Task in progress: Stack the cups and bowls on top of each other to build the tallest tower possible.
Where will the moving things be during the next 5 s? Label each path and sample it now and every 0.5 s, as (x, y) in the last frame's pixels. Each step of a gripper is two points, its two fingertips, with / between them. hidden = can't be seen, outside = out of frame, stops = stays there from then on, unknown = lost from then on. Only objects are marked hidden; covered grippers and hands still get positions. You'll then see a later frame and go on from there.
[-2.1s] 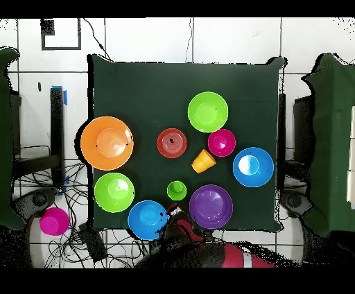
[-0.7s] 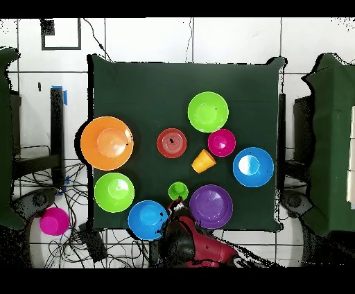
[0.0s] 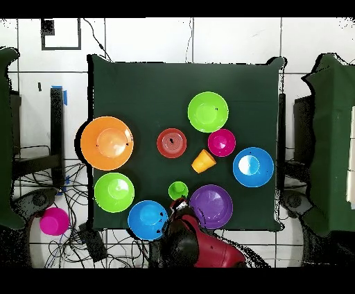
gripper: (187, 197)/(193, 205) (186, 197)/(192, 205) (183, 195)/(189, 204) (183, 195)/(189, 204) (184, 196)/(190, 205) (182, 198)/(187, 206) (182, 201)/(185, 204) (183, 199)/(183, 199) (186, 196)/(186, 196) (189, 193)/(189, 193) (190, 191)/(190, 191)

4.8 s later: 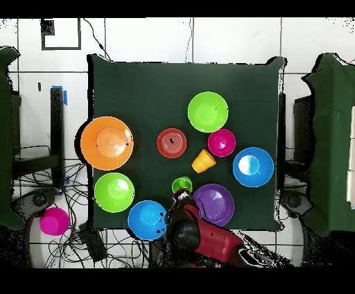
small green cup: (182, 186) (183, 185) (180, 185) (179, 186) (179, 187) (178, 185) (171, 170) (172, 153) (177, 141) (174, 138) (169, 137)
gripper: (190, 192)/(190, 192) (190, 191)/(190, 191) (188, 189)/(188, 189) (187, 192)/(187, 192) (188, 193)/(188, 193) (186, 190)/(186, 190) (180, 174)/(180, 174) (182, 158)/(182, 158) (188, 146)/(188, 146) (190, 138)/(190, 138) (179, 144)/(179, 144)

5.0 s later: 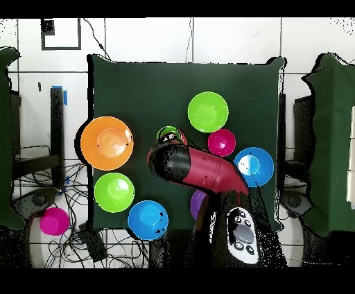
small green cup: (169, 137) (165, 145) (168, 151) (170, 153) (171, 153) (171, 153) (169, 154) (169, 155) (169, 152) (169, 137) (169, 118)
gripper: (179, 144)/(179, 144) (175, 151)/(175, 151) (176, 158)/(176, 158) (179, 160)/(179, 160) (179, 160)/(179, 160) (179, 160)/(179, 160) (178, 162)/(178, 162) (177, 164)/(177, 164) (177, 163)/(177, 163) (178, 144)/(178, 144) (180, 124)/(180, 124)

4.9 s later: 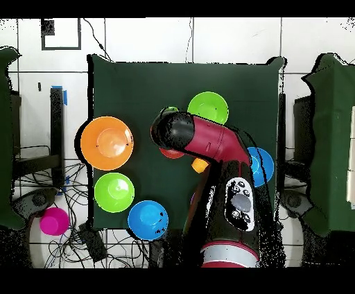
small green cup: (169, 118) (171, 122) (171, 128) (171, 129) (171, 128) (170, 128) (171, 130) (172, 133) (172, 140) stops
gripper: (180, 126)/(180, 126) (180, 127)/(180, 127) (179, 134)/(179, 134) (179, 135)/(179, 135) (180, 136)/(180, 136) (180, 139)/(180, 139) (181, 139)/(181, 139) (181, 143)/(181, 143) (181, 153)/(181, 153) (180, 157)/(180, 157) (179, 155)/(179, 155)

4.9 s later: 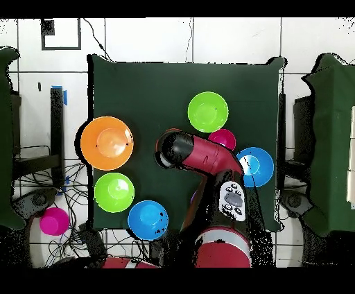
gripper: (179, 156)/(179, 156) (179, 153)/(179, 153) (179, 154)/(179, 154) (180, 154)/(180, 154) (184, 145)/(184, 145) (183, 144)/(183, 144) (181, 145)/(181, 145) (179, 148)/(179, 148) (174, 145)/(180, 153) (172, 146)/(178, 154) (177, 148)/(184, 157)

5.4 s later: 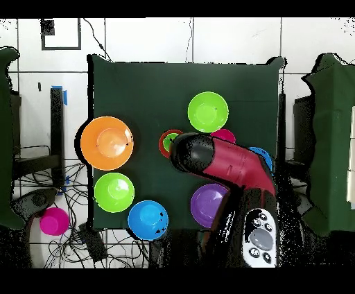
gripper: (201, 146)/(208, 155) (223, 140)/(232, 148) (221, 137)/(231, 141) (205, 131)/(216, 133) (207, 133)/(217, 134) (222, 140)/(233, 142) (222, 147)/(232, 148) (212, 146)/(221, 147) (210, 146)/(219, 146) (213, 147)/(223, 147) (229, 146)/(240, 146)

